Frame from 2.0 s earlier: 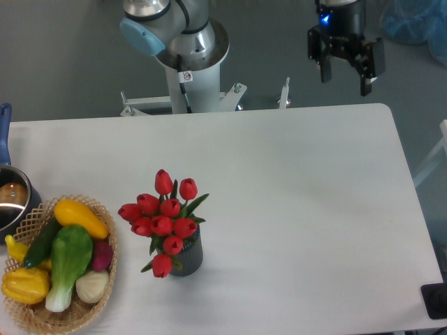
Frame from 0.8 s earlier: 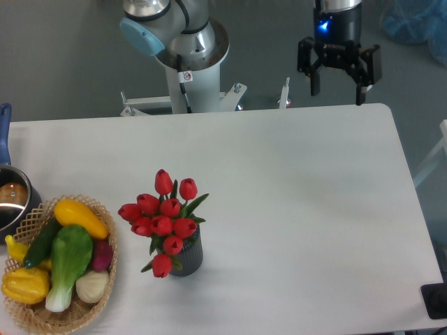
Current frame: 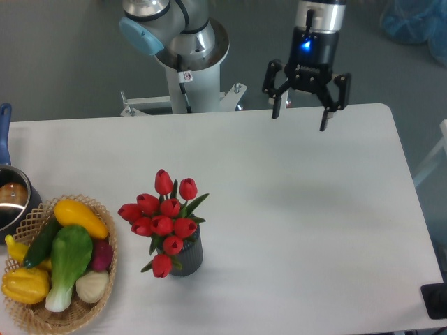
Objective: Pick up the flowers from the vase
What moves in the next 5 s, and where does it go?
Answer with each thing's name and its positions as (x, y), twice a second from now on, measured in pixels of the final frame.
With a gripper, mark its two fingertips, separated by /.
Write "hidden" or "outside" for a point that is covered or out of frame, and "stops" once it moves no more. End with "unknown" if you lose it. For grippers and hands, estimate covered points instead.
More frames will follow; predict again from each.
gripper: (321, 129)/(277, 118) (292, 145)/(252, 130) (273, 168)/(236, 149) (248, 190)/(214, 166) (232, 204)/(200, 177) (221, 213)/(190, 184) (214, 223)/(184, 193) (206, 234)/(177, 202) (201, 236)/(172, 204) (196, 237)/(168, 204) (187, 236)/(160, 203)

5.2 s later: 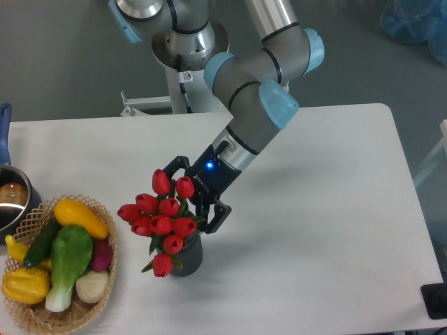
red tulip bouquet: (164, 222) (163, 222) (156, 217) (154, 217) (155, 218) (155, 216) (158, 207) (161, 195) (165, 182) (168, 171) (171, 163)
gripper: (183, 237)/(157, 203) (183, 236)/(156, 203) (176, 233)/(157, 210) (173, 232)/(159, 214) (173, 232)/(161, 216) (172, 231)/(160, 216) (174, 225)/(161, 210) (177, 215)/(163, 200) (179, 206)/(164, 190) (180, 199)/(164, 182) (184, 192)/(167, 175)

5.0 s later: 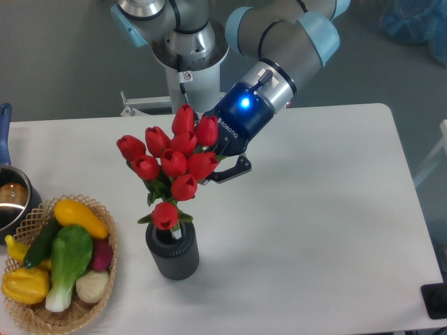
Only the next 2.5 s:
red tulip bouquet: (171, 163) (172, 155) (168, 148) (200, 140) (277, 136) (312, 137)
gripper: (184, 192)/(167, 175) (183, 183)/(165, 166) (178, 177)/(160, 160) (211, 170)/(191, 153) (279, 162)/(257, 148) (312, 164)/(288, 150)

